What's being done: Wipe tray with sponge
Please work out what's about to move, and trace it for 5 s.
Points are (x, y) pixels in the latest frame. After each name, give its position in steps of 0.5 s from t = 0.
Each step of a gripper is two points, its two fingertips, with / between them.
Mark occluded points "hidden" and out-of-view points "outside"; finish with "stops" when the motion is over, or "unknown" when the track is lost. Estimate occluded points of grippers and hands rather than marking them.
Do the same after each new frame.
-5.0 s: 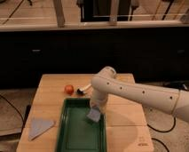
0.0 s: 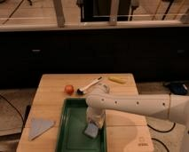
blue-gray sponge: (92, 130) (92, 129) (93, 129) (93, 128) (93, 128) (93, 127) (94, 127) (94, 127) (94, 126) stops
robot's right gripper: (93, 125)/(92, 124) (94, 124)/(93, 123) (94, 124)/(93, 123) (94, 123)/(93, 123) (94, 123)/(93, 122) (95, 123)/(94, 122) (95, 123)/(94, 122) (96, 122)/(94, 121) (96, 122)/(95, 121) (95, 121)/(94, 120) (96, 119)/(95, 119)

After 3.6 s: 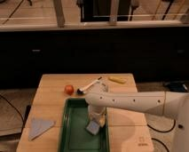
blue-gray sponge: (94, 127) (94, 126) (94, 125) (94, 124) (89, 124) (88, 126) (93, 131) (90, 129) (85, 129) (81, 134) (86, 130)
robot's right gripper: (96, 122)/(95, 121) (96, 121)/(95, 121) (95, 121)/(94, 120) (96, 119)/(95, 118) (92, 116)/(91, 116) (84, 126)/(83, 126) (94, 128)/(92, 128) (93, 122)/(92, 122) (79, 126)/(78, 125) (82, 131)/(80, 131) (94, 130)/(92, 130)

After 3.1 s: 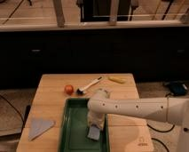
blue-gray sponge: (94, 132) (89, 128) (85, 130) (82, 133) (87, 129) (90, 126) (84, 130) (90, 134) (92, 127) (84, 127) (85, 132)
robot's right gripper: (95, 126)/(94, 126) (90, 122)/(89, 121) (78, 127)/(77, 127) (85, 132)/(83, 132) (94, 127)/(93, 127) (86, 120)/(84, 120) (82, 129)/(80, 129) (92, 131)/(91, 130) (91, 119)/(90, 119) (80, 124)/(79, 124) (85, 129)/(84, 129)

